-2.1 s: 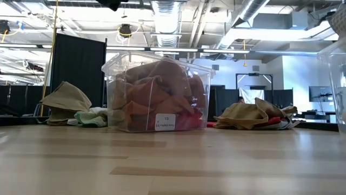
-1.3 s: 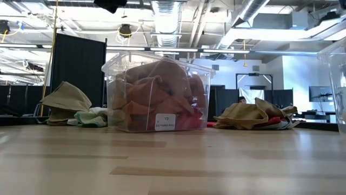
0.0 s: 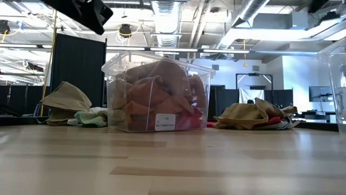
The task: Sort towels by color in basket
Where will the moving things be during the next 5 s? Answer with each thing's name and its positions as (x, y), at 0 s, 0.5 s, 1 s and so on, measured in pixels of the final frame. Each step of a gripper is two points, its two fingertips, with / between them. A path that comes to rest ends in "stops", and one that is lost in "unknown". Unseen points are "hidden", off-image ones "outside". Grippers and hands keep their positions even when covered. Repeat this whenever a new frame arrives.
tan towel: (253, 114) (253, 114) (253, 114) (253, 115) (252, 115) (252, 116) (251, 116) (250, 95) (251, 60) (303, 39) (323, 30)
robot's left gripper: (103, 20)/(85, 8) (91, 60)/(71, 51) (88, 71)/(67, 63) (90, 69)/(69, 60) (86, 70)/(64, 62) (87, 69)/(65, 60) (85, 70)/(63, 60) (85, 69)/(63, 60) (85, 69)/(63, 60) (86, 68)/(64, 58) (89, 68)/(68, 58)
robot's right gripper: (316, 4)/(309, 14) (262, 45)/(263, 46) (249, 84)/(256, 84) (244, 109)/(253, 108) (244, 105)/(252, 102) (245, 121)/(253, 115) (249, 118)/(249, 118) (241, 80)/(241, 80) (251, 29)/(251, 29) outside outside

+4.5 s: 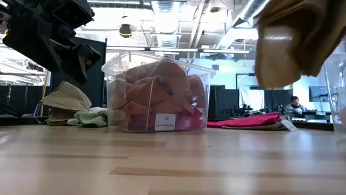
tan towel: (303, 39) (323, 30) (328, 31) (336, 40) (340, 43) (338, 39) (340, 43) (342, 51) hidden hidden hidden
robot's left gripper: (86, 68)/(64, 58) (89, 68)/(68, 58) (94, 65)/(75, 55) (91, 69)/(71, 59) (88, 71)/(68, 62) (88, 71)/(68, 62) (88, 71)/(68, 62) (86, 74)/(65, 66) (84, 75)/(63, 67) (87, 54)/(69, 47) (90, 47)/(87, 48)

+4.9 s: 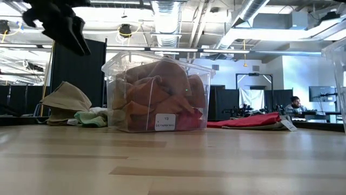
folded tan towel: (66, 103) (66, 103) (66, 103) (66, 103) (67, 105) (70, 97) (78, 64) (100, 36) (135, 22) (166, 11) (175, 11)
robot's left gripper: (92, 46)/(86, 46) (87, 55)/(88, 57) (83, 66)/(86, 69) (76, 87)/(80, 90) (78, 96)/(80, 96) (83, 82)/(83, 82) (85, 45)/(85, 45) (103, 14)/(103, 14) outside outside outside

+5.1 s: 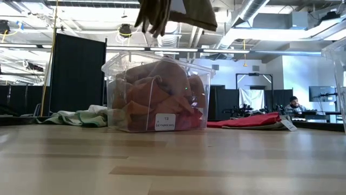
folded tan towel: (176, 11) (177, 16) (186, 19) (223, 18) (281, 14) (331, 21) hidden hidden hidden hidden hidden
robot's left gripper: outside outside outside outside outside (162, 22)/(149, 14) (146, 23)/(127, 12) (140, 22)/(119, 9) (135, 28)/(113, 15) (129, 34)/(107, 22) (107, 51)/(83, 43)

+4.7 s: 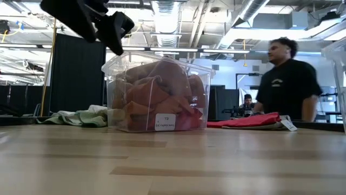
white towel: (93, 112) (93, 112) (93, 112) (93, 112) (93, 112) (93, 112) (93, 113) (93, 113) (93, 100) (94, 84) (95, 91)
robot's left gripper: (122, 39)/(100, 27) (99, 63)/(78, 60) (105, 47)/(95, 48) (91, 65)/(90, 66) (95, 74)/(99, 75) (93, 95)/(99, 96) (94, 110)/(99, 111) (95, 109)/(95, 109) (100, 70)/(100, 70) (105, 37)/(105, 37) (89, 59)/(89, 59)
robot's right gripper: outside outside outside outside outside outside outside outside outside outside outside/(162, 9)

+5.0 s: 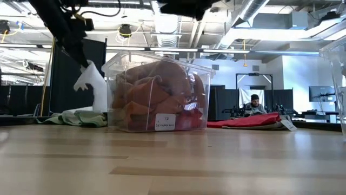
white towel: (95, 91) (93, 100) (92, 109) (92, 108) (93, 107) (93, 106) (102, 67) (123, 36) (132, 31) (132, 26) (132, 21)
robot's left gripper: (89, 59)/(89, 59) (95, 86)/(96, 86) (85, 91)/(94, 94) (85, 107)/(95, 110) (92, 110)/(94, 110) (97, 96)/(97, 96) (105, 36)/(105, 36) (123, 2)/(123, 2) outside outside outside
robot's right gripper: outside/(162, 9) (156, 1)/(158, 12) (162, 5)/(162, 16) outside/(163, 12) (165, 3)/(164, 15) (164, 4)/(164, 16) outside outside outside/(149, 10) (126, 15)/(136, 25) (131, 24)/(133, 26)

